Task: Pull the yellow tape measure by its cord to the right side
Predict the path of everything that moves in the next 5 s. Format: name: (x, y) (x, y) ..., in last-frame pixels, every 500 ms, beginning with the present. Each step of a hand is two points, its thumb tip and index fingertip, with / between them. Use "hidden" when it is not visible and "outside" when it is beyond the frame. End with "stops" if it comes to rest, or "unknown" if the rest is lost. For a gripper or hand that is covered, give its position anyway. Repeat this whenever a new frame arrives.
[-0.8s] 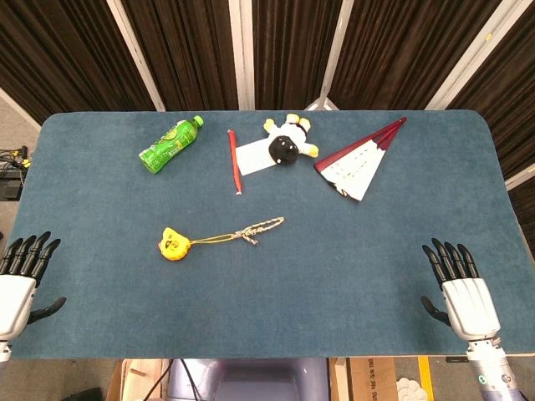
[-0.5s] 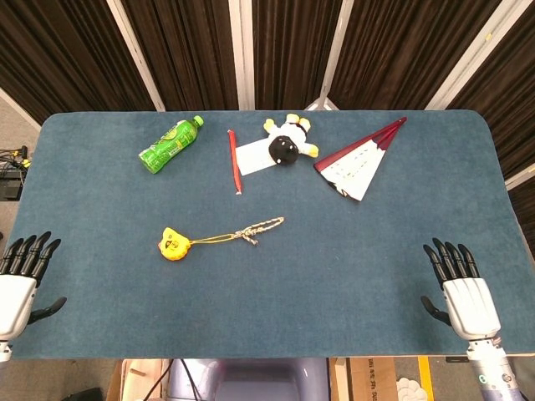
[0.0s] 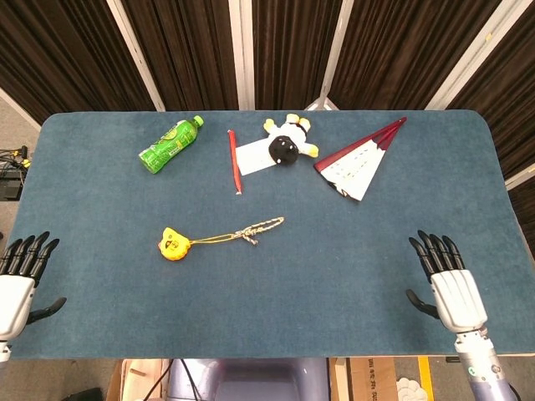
yellow tape measure with cord: (176, 245) (176, 245) (176, 245) (176, 245) (176, 245) (176, 245) (176, 245) (176, 245) (177, 245) (191, 249) (217, 255)
right robot hand: (408, 291)/(410, 238) (350, 270)/(345, 232) (302, 251)/(294, 225) (285, 235)/(280, 218) (277, 225)/(274, 215) (275, 224)/(273, 216) (276, 224)/(273, 217) (274, 226)/(272, 219) (277, 227)/(275, 220) (294, 225)/(291, 219) (319, 221)/(317, 215)

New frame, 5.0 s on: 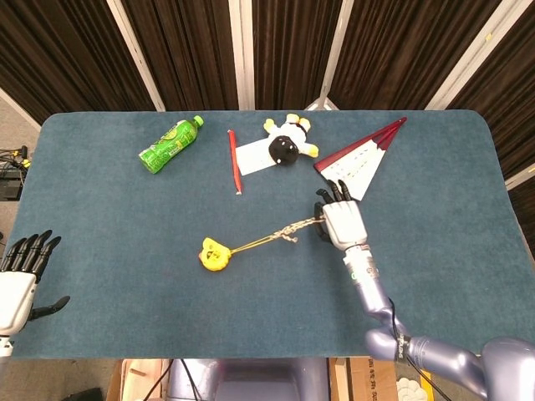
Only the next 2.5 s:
yellow tape measure with cord: (217, 255) (251, 259) (288, 258) (327, 251) (356, 241) (356, 241)
right robot hand: (319, 221)/(317, 215) (349, 214)/(348, 207) (382, 206)/(383, 200) (418, 194)/(420, 187) (445, 184)/(447, 178) (443, 193)/(451, 152)

